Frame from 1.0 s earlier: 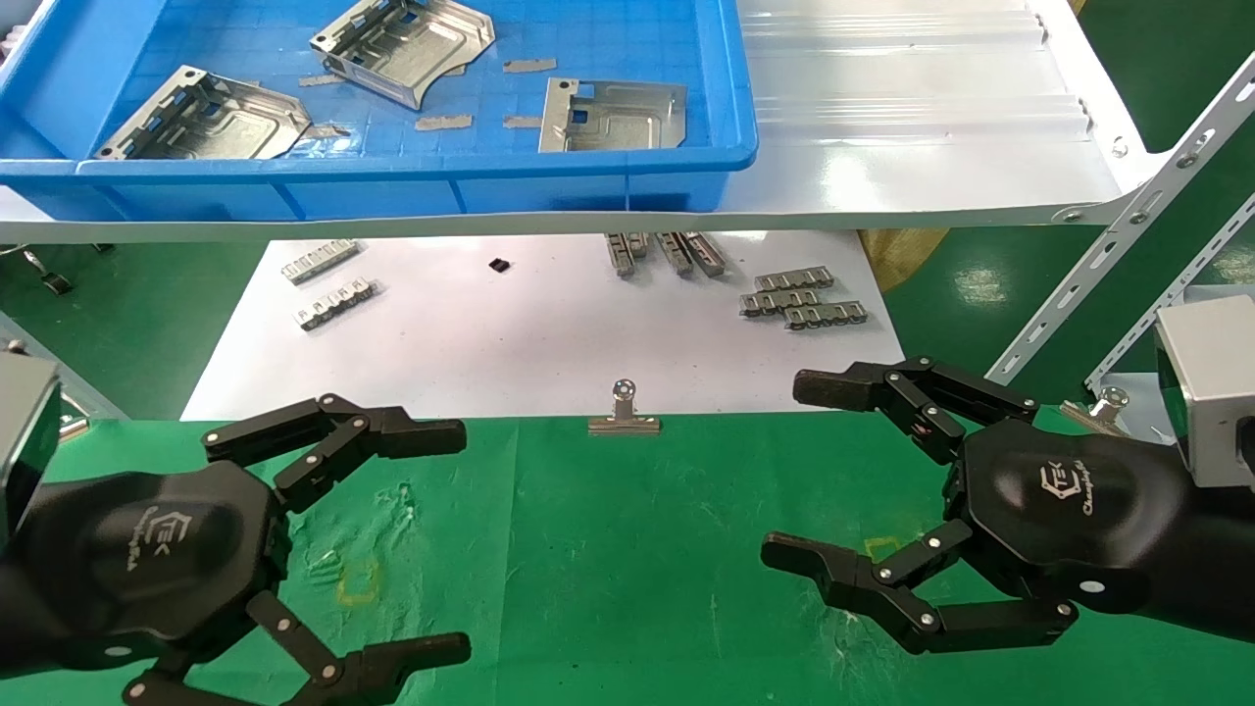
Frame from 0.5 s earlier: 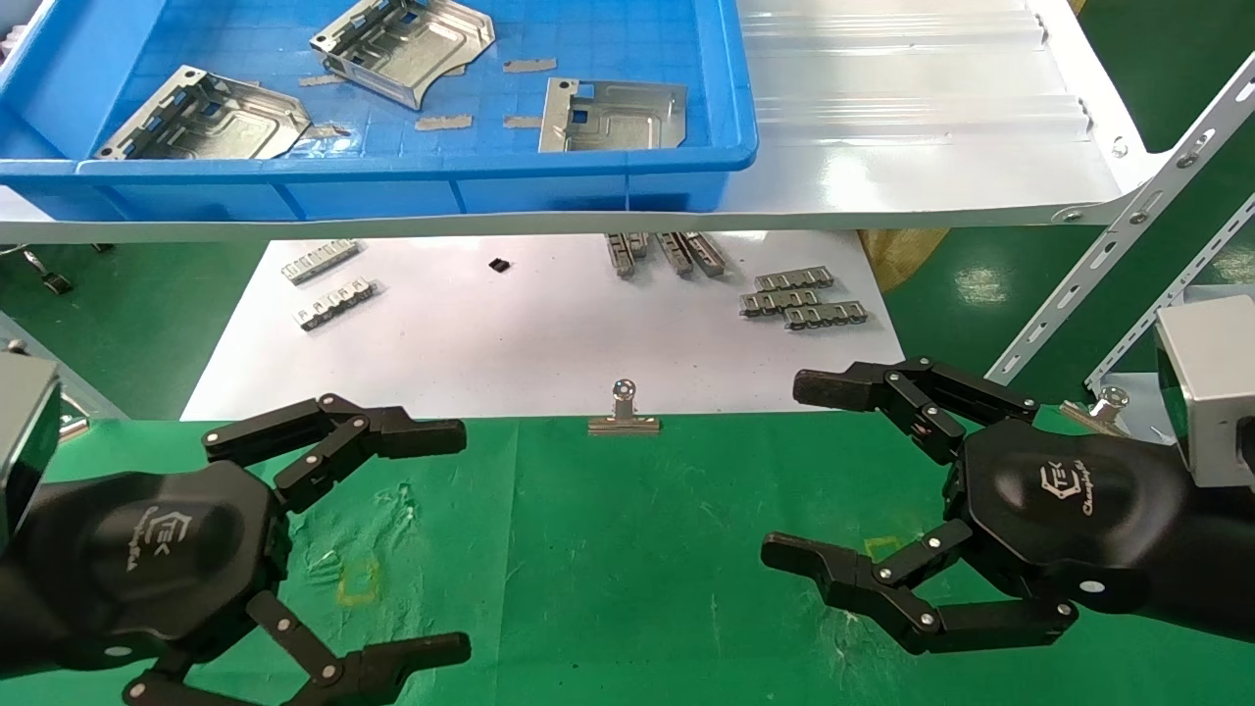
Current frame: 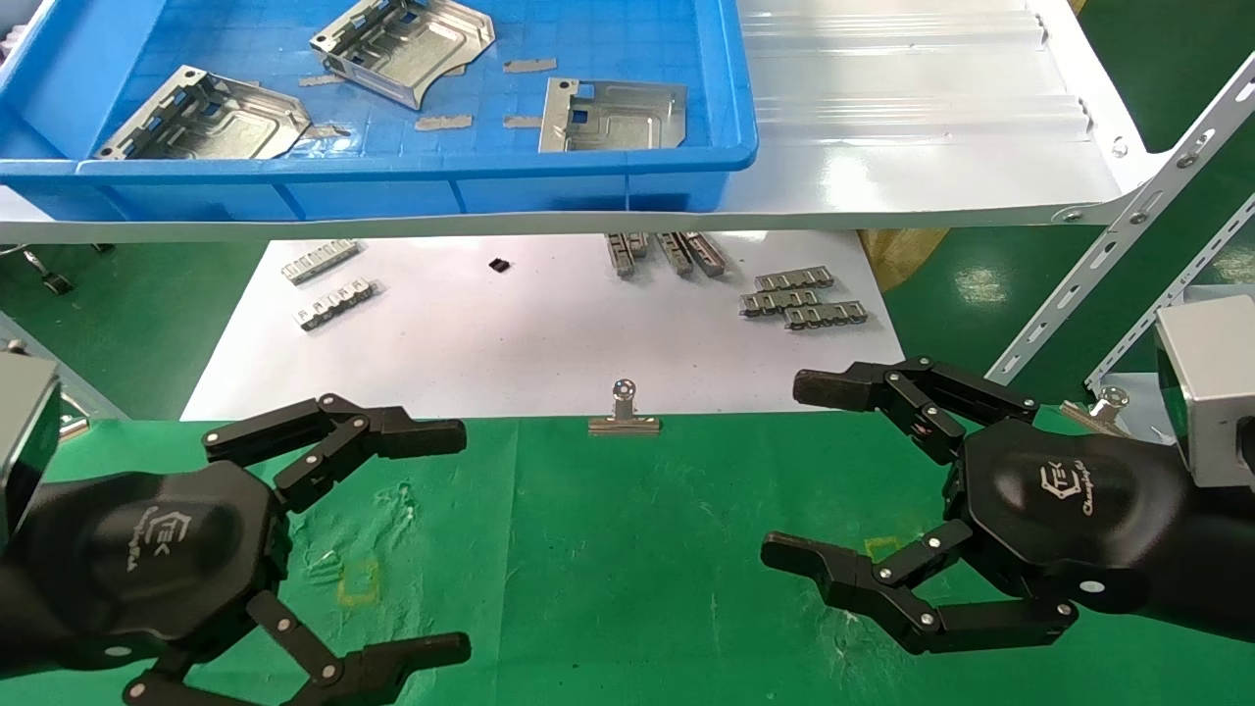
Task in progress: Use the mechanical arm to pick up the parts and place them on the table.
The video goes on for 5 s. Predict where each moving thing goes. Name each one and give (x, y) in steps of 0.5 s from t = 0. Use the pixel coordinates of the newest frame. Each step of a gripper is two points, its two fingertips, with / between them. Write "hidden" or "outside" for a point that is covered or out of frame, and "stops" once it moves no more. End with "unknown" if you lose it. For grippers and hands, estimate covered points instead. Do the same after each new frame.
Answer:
robot's left gripper: (444, 638)/(442, 463) (444, 638)/(442, 463) (444, 638)/(442, 463) (444, 638)/(442, 463) (444, 638)/(442, 463) (444, 638)/(442, 463) (444, 638)/(442, 463) (446, 625)/(443, 452) (493, 262)/(453, 154) outside (392, 30)/outside
robot's right gripper: (774, 539)/(797, 376) (774, 539)/(797, 376) (774, 539)/(797, 376) (774, 539)/(797, 376) (774, 539)/(797, 376) (769, 530)/(790, 380) (756, 498)/(772, 398) (750, 460)/(756, 426) (750, 447)/(752, 438) stops

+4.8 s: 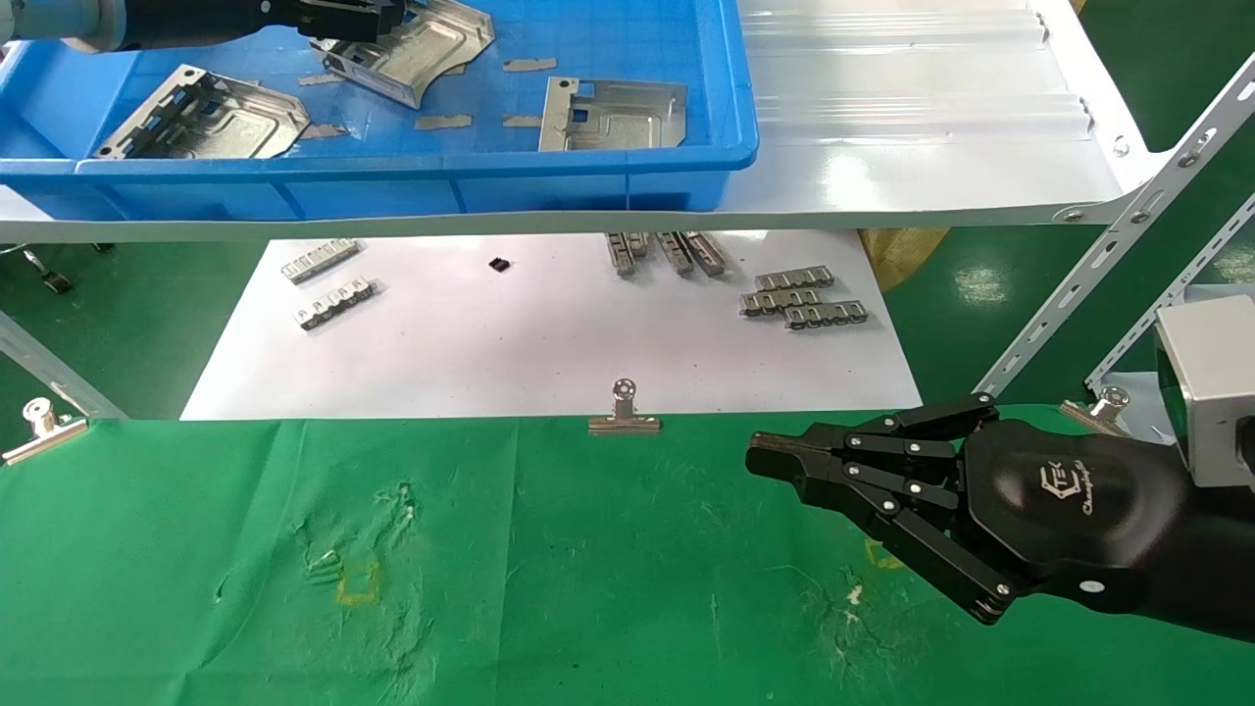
stamped metal bracket: (404, 45) (404, 45) (405, 46) (420, 84) (455, 175) (490, 267) (440, 387) (391, 508) (361, 580) stops
robot's left gripper: (401, 14)/outside (386, 40)/outside (384, 39)/(339, 11) outside outside (464, 214)/(461, 199) (391, 480)/(394, 466) (366, 539)/(369, 525) (374, 517)/(378, 489) (379, 519)/(381, 456) (416, 518)/(411, 429)
robot's right gripper: (750, 447)/(752, 439) (750, 458)/(755, 428) (754, 492)/(769, 402) (768, 528)/(789, 381) (774, 539)/(797, 376) stops

